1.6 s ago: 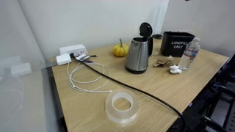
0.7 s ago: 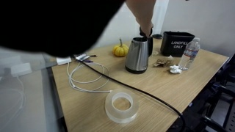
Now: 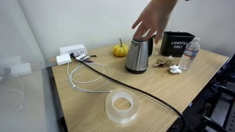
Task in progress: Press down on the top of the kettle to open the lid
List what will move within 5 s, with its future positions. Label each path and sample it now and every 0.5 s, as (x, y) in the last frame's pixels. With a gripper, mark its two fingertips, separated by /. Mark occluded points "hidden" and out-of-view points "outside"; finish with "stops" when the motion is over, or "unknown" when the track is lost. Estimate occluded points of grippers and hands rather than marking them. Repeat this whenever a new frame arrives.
gripper: outside outside (187, 0)/outside (168, 13)/(154, 13) (155, 17)/(140, 18) (147, 25)/(140, 26) (144, 31)/(144, 31) (143, 32)/(143, 32) (139, 34)/(139, 34) (138, 34)/(138, 34) (143, 34)/(143, 34)

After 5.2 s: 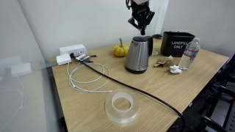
black kettle lid: (140, 39) (140, 39) (140, 39) (140, 39) (140, 39) (141, 37) (142, 35) (144, 32) (145, 30) stops
gripper: (143, 34)/(143, 35) (142, 36)/(142, 36) (141, 36)/(141, 36) (141, 37)/(141, 37) (141, 38)/(141, 38) (141, 38)/(140, 38) (137, 31)/(137, 31) (138, 12)/(137, 12) (138, 13)/(138, 13) (143, 23)/(143, 23) (152, 23)/(148, 24)

